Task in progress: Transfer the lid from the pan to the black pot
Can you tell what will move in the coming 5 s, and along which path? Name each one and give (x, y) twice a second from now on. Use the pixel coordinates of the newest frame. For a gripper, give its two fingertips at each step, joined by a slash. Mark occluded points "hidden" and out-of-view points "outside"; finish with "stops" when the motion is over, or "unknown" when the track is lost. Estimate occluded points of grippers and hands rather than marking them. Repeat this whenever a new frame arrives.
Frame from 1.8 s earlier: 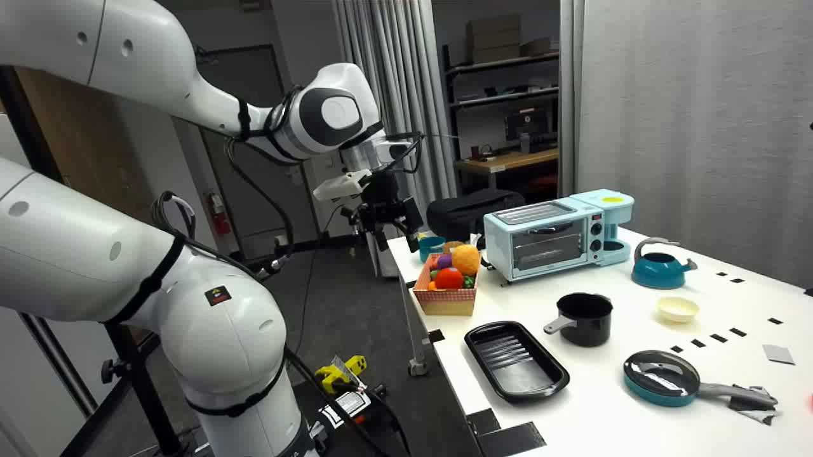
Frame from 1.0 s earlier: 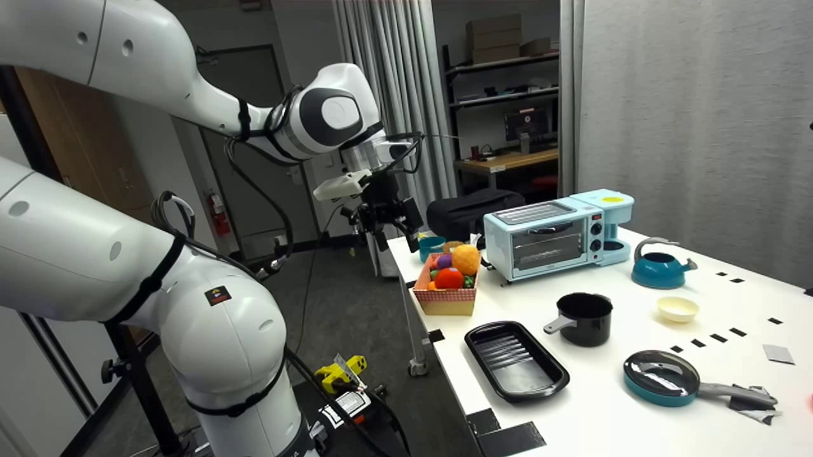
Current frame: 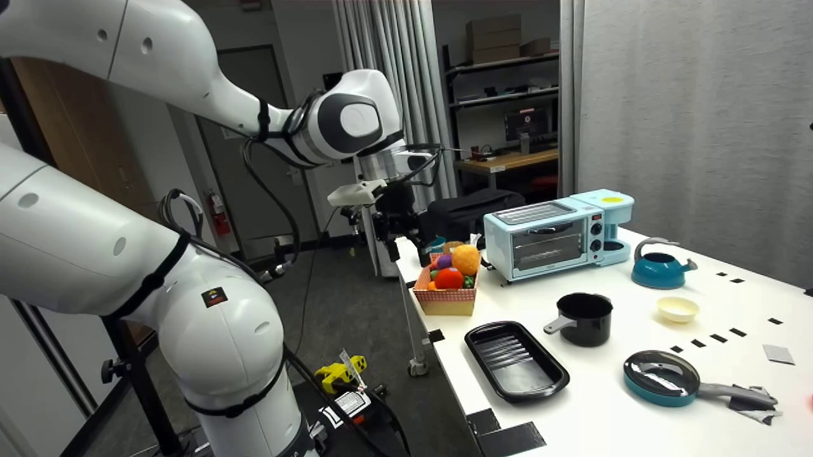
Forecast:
gripper: (426, 263)/(398, 259) (468, 297)/(439, 285) (525, 341)/(496, 318) (533, 344)/(504, 320) (533, 344)/(504, 320) (550, 331)/(522, 307) (586, 328)/(560, 303) (625, 339)/(601, 311) (627, 338)/(603, 311) (633, 346)/(609, 317) (645, 354)/(622, 324)

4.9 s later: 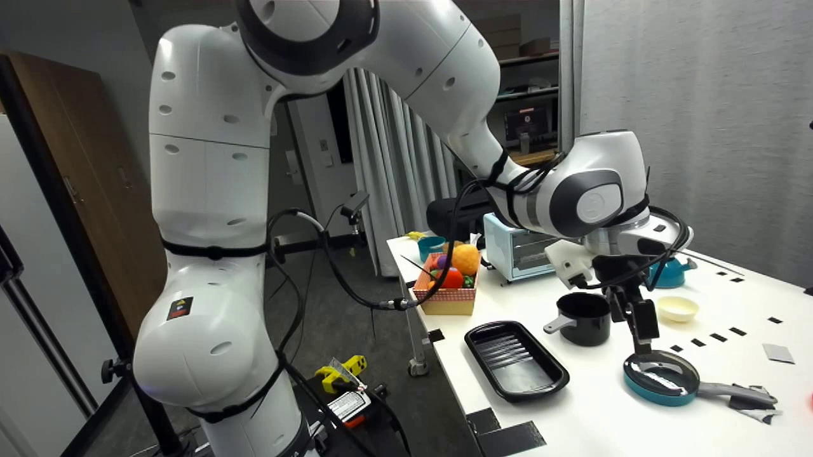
glass lid: (662, 373) (662, 373) (662, 373) (662, 373) (665, 376) (668, 378) (676, 370) (679, 324) (659, 288) (622, 277) (603, 279)
gripper: (642, 352)/(619, 323) (655, 355)/(632, 326) (665, 363)/(645, 335) (670, 374)/(651, 346) (671, 381)/(656, 357) (676, 380)/(670, 369) (684, 375)/(682, 370) (696, 321)/(694, 317) (669, 274)/(666, 270) (631, 272)/(627, 268) (610, 274)/(606, 271)

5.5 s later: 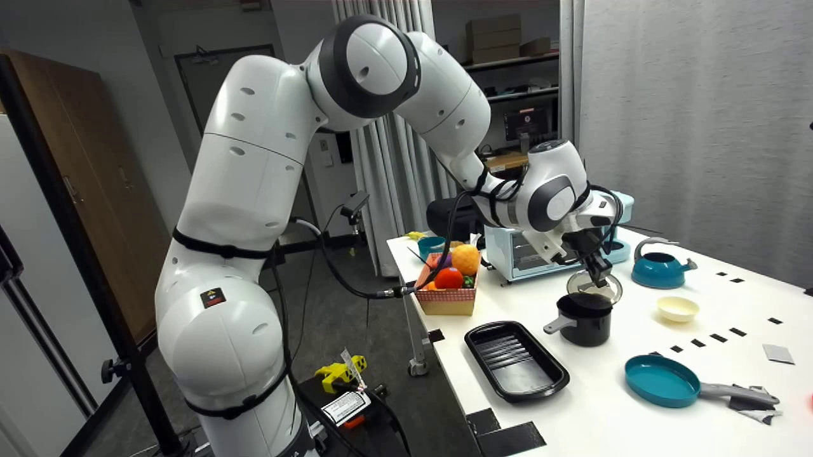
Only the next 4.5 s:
gripper: (601, 284)/(598, 281) (594, 289)/(591, 286) (587, 295)/(584, 292) (598, 301)/(594, 297) (607, 307)/(589, 293) (627, 300)/(602, 280) (631, 283)/(602, 263) (629, 276)/(598, 254) (634, 280)/(602, 257) (634, 280)/(601, 257)

